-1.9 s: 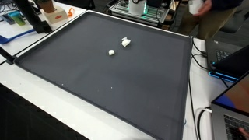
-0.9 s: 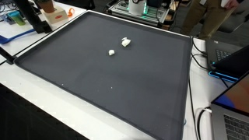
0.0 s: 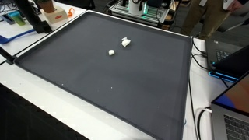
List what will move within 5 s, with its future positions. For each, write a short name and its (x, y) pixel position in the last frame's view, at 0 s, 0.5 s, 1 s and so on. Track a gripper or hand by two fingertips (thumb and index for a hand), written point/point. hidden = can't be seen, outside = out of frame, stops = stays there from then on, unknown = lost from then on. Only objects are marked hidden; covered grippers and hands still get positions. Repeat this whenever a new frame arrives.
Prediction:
human hand on the left: (227, 9)/(230, 11) (225, 10)/(227, 12) (223, 10)/(225, 13) stops
gripper: (124, 7)/(139, 11) (124, 14)/(137, 19) (124, 16)/(137, 21) (122, 22)/(136, 27) (126, 23)/(139, 28) (122, 21)/(135, 27) (118, 20)/(131, 27) (118, 20)/(130, 27) (115, 21)/(128, 27) (119, 30)/(132, 34) (118, 31)/(131, 35)

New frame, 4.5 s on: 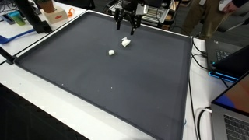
human hand on the right: outside outside outside outside outside outside (242, 138)/(227, 122) (245, 137)/(233, 121) (247, 135)/(237, 120) (246, 135)/(234, 120) (244, 136)/(230, 119)
gripper: (119, 30)/(132, 35) (118, 31)/(131, 35) (115, 28)/(129, 33) (114, 26)/(128, 31) (114, 30)/(127, 35) (120, 35)/(133, 40) (120, 34)/(134, 39) (118, 32)/(132, 37) (113, 26)/(128, 31) (112, 26)/(127, 30) (107, 19)/(122, 24)

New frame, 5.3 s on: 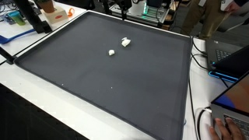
human hand on the right: (244, 136)/(228, 119) (246, 136)/(232, 122) (241, 138)/(228, 128) (241, 138)/(228, 129) (247, 137)/(238, 125) (247, 136)/(237, 124) (247, 136)/(235, 124) outside outside outside outside
gripper: (108, 14)/(123, 19) (109, 12)/(125, 18) (107, 9)/(123, 14) (95, 14)/(110, 18) (93, 17)/(108, 22) (94, 13)/(108, 18) (93, 12)/(107, 17) (86, 19)/(98, 24) (87, 30)/(98, 35) (88, 32)/(98, 37) (86, 37)/(97, 43)

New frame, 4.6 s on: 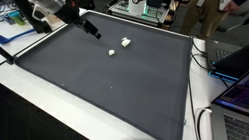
white plastic scraper with markers: (225, 3) (225, 4) (226, 4) (226, 4) (226, 4) (226, 4) (226, 4) (227, 5) (231, 9) (229, 10) (226, 12)
human hand on the left: (223, 10)/(226, 12) (223, 10)/(226, 12) (224, 10)/(226, 12) (224, 10)/(226, 13) (224, 10)/(226, 13) (224, 10)/(226, 13) (224, 11)/(226, 13) (224, 12)/(227, 14) (227, 15)/(230, 17) (224, 16)/(226, 19) (221, 16)/(223, 20)
gripper: (88, 32)/(99, 37) (84, 38)/(96, 44) (84, 42)/(96, 49) (92, 34)/(105, 40) (96, 29)/(109, 35) (97, 29)/(110, 36) (100, 42)/(112, 48) (106, 42)/(120, 48) (114, 37)/(129, 44) (114, 35)/(129, 43) (127, 23)/(142, 30)

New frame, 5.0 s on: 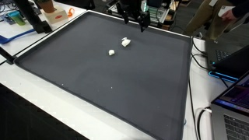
white plastic scraper with markers: (226, 12) (230, 12) (218, 5) (174, 2) (136, 2) (120, 1) (109, 0) (106, 0) (106, 0) (109, 3) (116, 9)
human hand on the left: (221, 16)/(223, 20) (224, 18)/(227, 22) (217, 12)/(217, 15) (175, 7)/(173, 11) (141, 4)/(139, 9) (126, 1)/(123, 5) (140, 5)/(139, 10) (175, 14)/(178, 20) outside outside outside
gripper: (127, 23)/(142, 30) (129, 4)/(143, 11) (128, 2)/(142, 9) outside outside outside outside outside outside outside (116, 8)/(116, 8)

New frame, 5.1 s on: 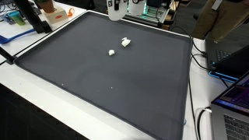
white plastic scraper with markers: (117, 9) (113, 17) (113, 23) (114, 32) (114, 38) (112, 38) (111, 38) (111, 38) (112, 41) (113, 43) (113, 45)
gripper: (115, 10)/(116, 10) (112, 19)/(113, 19) (112, 23)/(112, 23) (112, 35)/(113, 35) (113, 39)/(113, 40) (109, 39)/(110, 40) (109, 40)/(110, 40) (110, 40)/(110, 41) (111, 43)/(111, 44) (111, 45)/(111, 46) (112, 46)/(112, 47)

